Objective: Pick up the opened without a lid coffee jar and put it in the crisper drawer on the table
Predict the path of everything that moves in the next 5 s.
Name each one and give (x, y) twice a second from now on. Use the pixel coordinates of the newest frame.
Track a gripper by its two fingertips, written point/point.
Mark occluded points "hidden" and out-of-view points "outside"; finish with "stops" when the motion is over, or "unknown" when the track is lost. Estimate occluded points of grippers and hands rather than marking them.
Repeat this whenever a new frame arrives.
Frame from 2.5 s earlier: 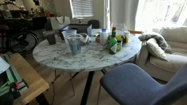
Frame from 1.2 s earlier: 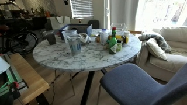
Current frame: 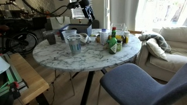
gripper: (91, 22)/(94, 20) (91, 25)/(94, 22) (93, 31)/(94, 30) (96, 35)/(97, 33) (98, 36)/(99, 34) (99, 36)/(100, 35) (99, 36)/(100, 35) (99, 37)/(101, 36) (99, 37)/(101, 36) stops

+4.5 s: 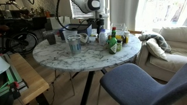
open coffee jar with orange label: (101, 39) (101, 38) (101, 28) (102, 20) (102, 19) (106, 16) (110, 19) (115, 21) (116, 25) (112, 28) (107, 31)
clear plastic crisper drawer: (118, 30) (118, 30) (118, 30) (118, 30) (118, 30) (118, 30) (118, 30) (118, 30) (118, 30) (114, 30) (110, 31)
gripper: (100, 38)/(102, 37) (100, 38)/(101, 36) (99, 28)/(101, 27) (100, 20)/(101, 18) (100, 19)/(102, 18) (103, 14)/(105, 13) (108, 20)/(110, 17) (112, 23)/(115, 19) (112, 27)/(116, 23) (109, 30)/(113, 27) (102, 31)/(107, 29)

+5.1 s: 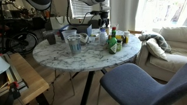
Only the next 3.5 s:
gripper: (102, 31)/(106, 30) (99, 31)/(104, 31) (103, 33)/(108, 31) (103, 35)/(108, 33) (103, 34)/(108, 32) (100, 29)/(104, 29) (98, 22)/(101, 24) (101, 16)/(100, 18)

